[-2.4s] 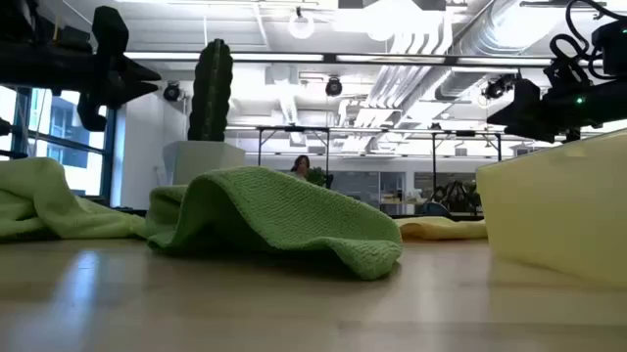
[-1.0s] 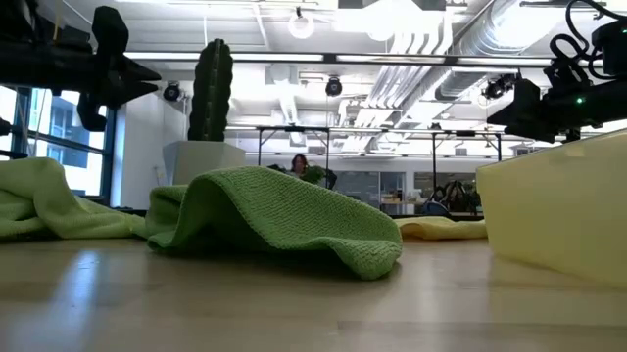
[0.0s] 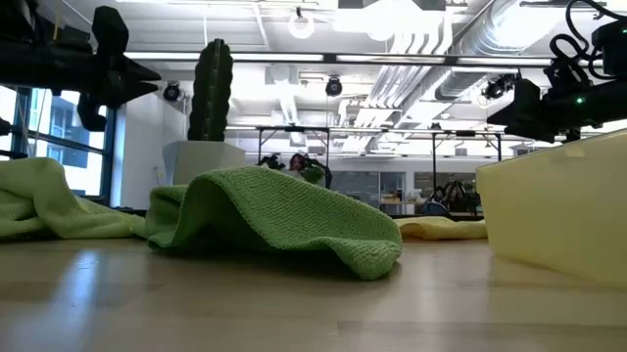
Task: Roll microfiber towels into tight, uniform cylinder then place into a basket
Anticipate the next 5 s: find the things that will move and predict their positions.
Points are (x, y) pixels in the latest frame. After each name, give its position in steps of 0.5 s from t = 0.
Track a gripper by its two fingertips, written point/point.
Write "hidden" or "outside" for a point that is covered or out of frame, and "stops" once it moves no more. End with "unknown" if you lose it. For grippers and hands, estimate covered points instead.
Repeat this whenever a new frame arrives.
robot's right gripper: (489, 121)/(505, 131) (488, 121)/(505, 131) (488, 121)/(505, 131) (489, 121)/(505, 131) (489, 121)/(505, 131) (488, 121)/(505, 131) (490, 104)/(505, 120) (491, 92)/(504, 111) (503, 44)/(512, 63) (465, 59)/(479, 73) (427, 81)/(440, 90)

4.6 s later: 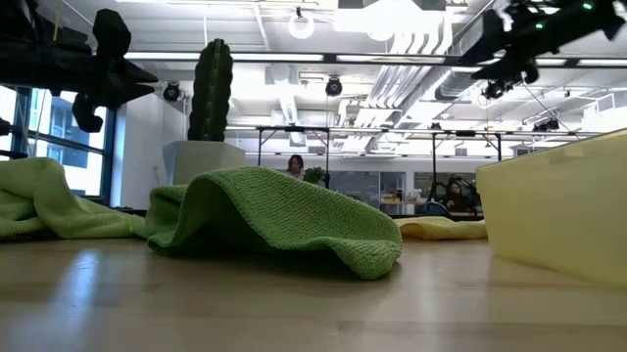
green microfiber towel: (274, 221) (274, 221) (274, 221) (274, 221) (274, 221) (272, 220) (272, 220) (270, 220) (268, 220) (267, 220) (255, 218)
yellow microfiber towel: (421, 228) (421, 228) (421, 228) (421, 228) (413, 227) (378, 225) (376, 225) (364, 225) (352, 225) stops
robot's left gripper: (154, 75)/(158, 67) (155, 75)/(158, 67) (155, 74)/(158, 66) (155, 74)/(158, 66) (157, 73)/(160, 65) (157, 73)/(160, 65) (172, 48)/(170, 37) (173, 33)/(168, 22) (198, 13)/(193, 3) (241, 84)/(239, 77) (222, 204)/(219, 203)
robot's right gripper: (455, 66)/(469, 78) (423, 90)/(436, 98) (423, 141)/(436, 146) (462, 211)/(474, 205) (440, 236)/(451, 229) (354, 213)/(368, 218) (387, 208)/(396, 204) (373, 231)/(386, 229) (348, 217)/(363, 221) (345, 193)/(358, 202) (351, 197)/(362, 206)

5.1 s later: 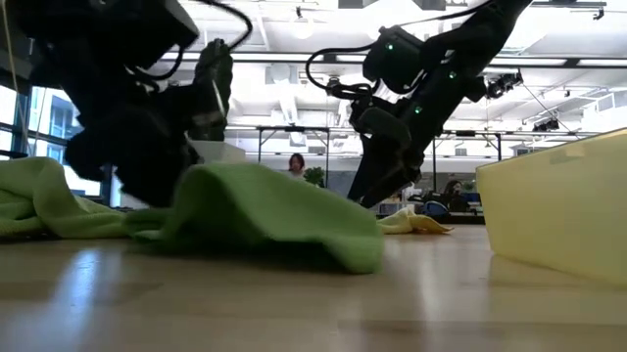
green microfiber towel: (253, 218) (82, 222) (63, 223) (55, 225) stops
yellow microfiber towel: (347, 225) (347, 225) (347, 225) (347, 225) (347, 225) (348, 225) (350, 225) (350, 225) (351, 225) (357, 217) (359, 175)
robot's left gripper: (208, 214)/(205, 214) (34, 213)/(25, 214) outside (170, 80)/(167, 78) (239, 59)/(241, 57) (249, 71)/(252, 70) (249, 75)/(251, 75) (249, 75)/(251, 75) (253, 71)/(256, 71) (263, 62)/(266, 61) (282, 41)/(286, 38)
robot's right gripper: (351, 197)/(363, 206) (352, 199)/(363, 206) (353, 199)/(361, 205) (391, 186)/(399, 192) (435, 225)/(439, 215) (445, 219)/(448, 213) (437, 214)/(436, 209) (445, 237)/(444, 230) (443, 237)/(443, 236) (437, 199)/(437, 199) (381, 88)/(381, 88)

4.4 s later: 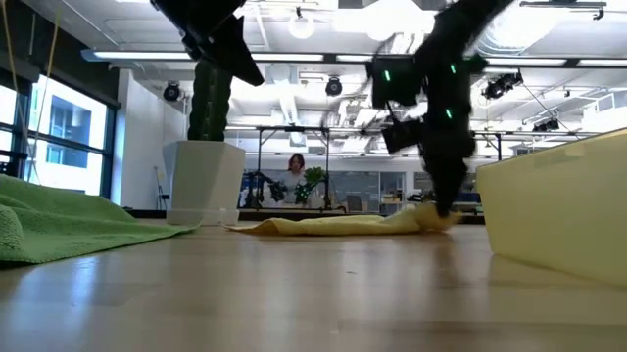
yellow microfiber towel: (357, 223) (359, 181) (361, 138) (362, 96) (348, 113) (343, 129) (350, 143) (358, 158) (360, 163) stops
robot's left gripper: (261, 65)/(264, 63) (280, 43)/(283, 41) (328, 30)/(332, 30) (376, 37)/(381, 40) (298, 66)/(304, 72) (341, 27)/(348, 32) (361, 16)/(370, 14) (357, 39)/(365, 37) (369, 33)/(377, 30) (359, 43)/(367, 41) (350, 50)/(358, 49)
robot's right gripper: (439, 211)/(439, 211) (391, 106)/(391, 106) outside outside outside (380, 11)/(380, 11) (376, 49)/(376, 49) stops

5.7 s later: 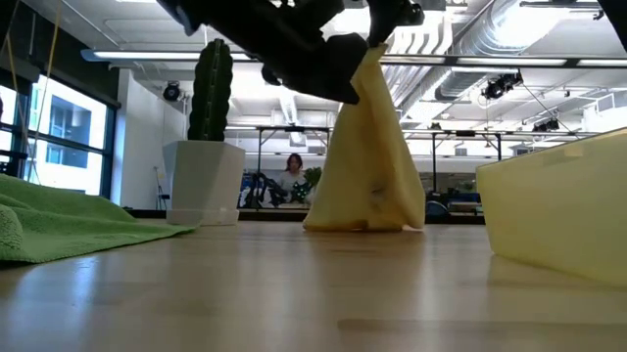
yellow microfiber towel: (365, 164) (358, 151) (362, 169) (367, 176) (373, 187) (381, 202) (382, 204) (381, 203) (381, 203) (381, 203) (365, 171)
robot's left gripper: (353, 80)/(360, 80) (354, 115)/(358, 116) (320, 148)/(319, 153) (310, 149)/(310, 154) (312, 146)/(313, 151) (347, 145)/(350, 146) (350, 201)/(351, 208) (346, 195)/(347, 207) (344, 202)/(345, 211) (341, 205)/(341, 205) (342, 94)/(342, 94)
robot's right gripper: (375, 47)/(375, 47) (360, 16)/(360, 16) (367, 44)/(367, 44) (367, 64)/(367, 64) (391, 98)/(391, 98) (421, 144)/(421, 144) (417, 142)/(417, 142) (413, 139)/(414, 139) (413, 139)/(413, 139) (413, 139)/(413, 139) (414, 113)/(414, 113)

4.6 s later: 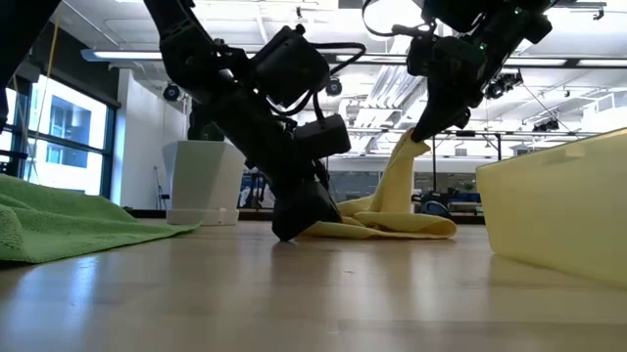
yellow microfiber towel: (381, 203) (361, 163) (340, 122) (348, 133) (343, 145) (349, 179) (360, 209) (367, 213) stops
robot's left gripper: (342, 201)/(342, 201) (336, 69)/(336, 69) (319, 12)/(319, 12) (308, 17)/(308, 17) (289, 42)/(290, 42) (296, 132)/(296, 132) (295, 177)/(295, 177) (290, 131)/(282, 130) (292, 171)/(278, 168) (305, 195)/(296, 197) (296, 203)/(286, 205)
robot's right gripper: (413, 139)/(413, 139) (413, 94)/(413, 94) (436, 37)/(436, 37) (422, 61)/(422, 61) (394, 42)/(394, 42) (434, 152)/(434, 152) (445, 167)/(445, 167) (447, 168)/(447, 168) (444, 166)/(444, 166) stops

